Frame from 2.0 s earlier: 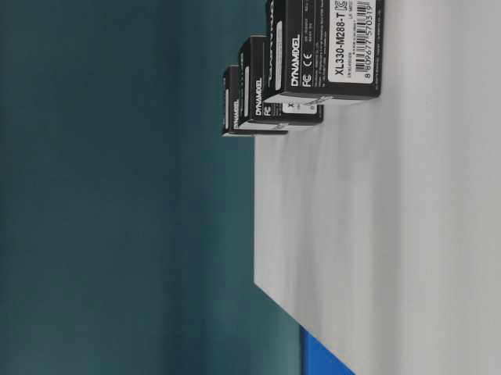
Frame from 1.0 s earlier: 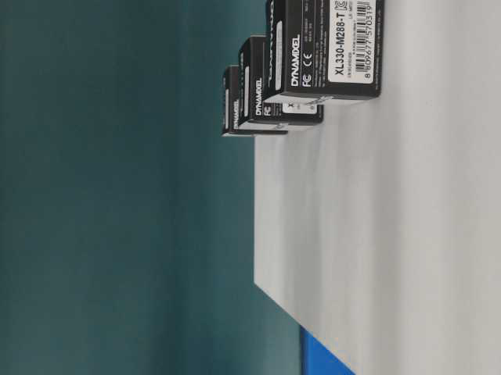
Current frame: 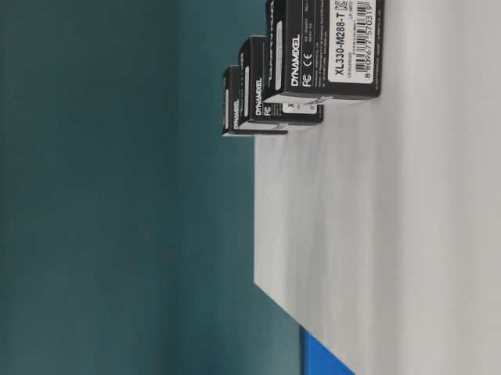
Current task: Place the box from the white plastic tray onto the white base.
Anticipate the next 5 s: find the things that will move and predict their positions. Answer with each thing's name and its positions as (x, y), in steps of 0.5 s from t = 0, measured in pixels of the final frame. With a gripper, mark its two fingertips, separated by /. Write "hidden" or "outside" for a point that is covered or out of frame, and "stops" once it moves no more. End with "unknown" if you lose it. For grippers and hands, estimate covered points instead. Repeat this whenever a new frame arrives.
black and white Dynamixel box: hidden hidden hidden hidden hidden hidden hidden hidden (241, 10) (314, 22) (371, 23)
black robot gripper: outside outside outside outside outside outside outside outside outside (259, 21)/(259, 2) (308, 19)/(308, 2)

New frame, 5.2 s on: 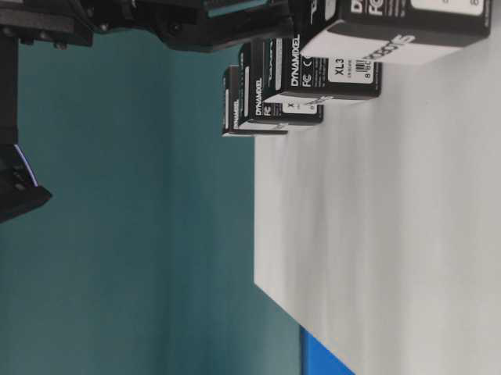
black and white Dynamixel box: (393, 23) (407, 23) (409, 23) stops
black robot gripper: (327, 19)/(327, 2) (340, 21)/(340, 2) (342, 21)/(342, 2) (344, 17)/(343, 0) (316, 24)/(312, 0) outside outside outside outside outside outside

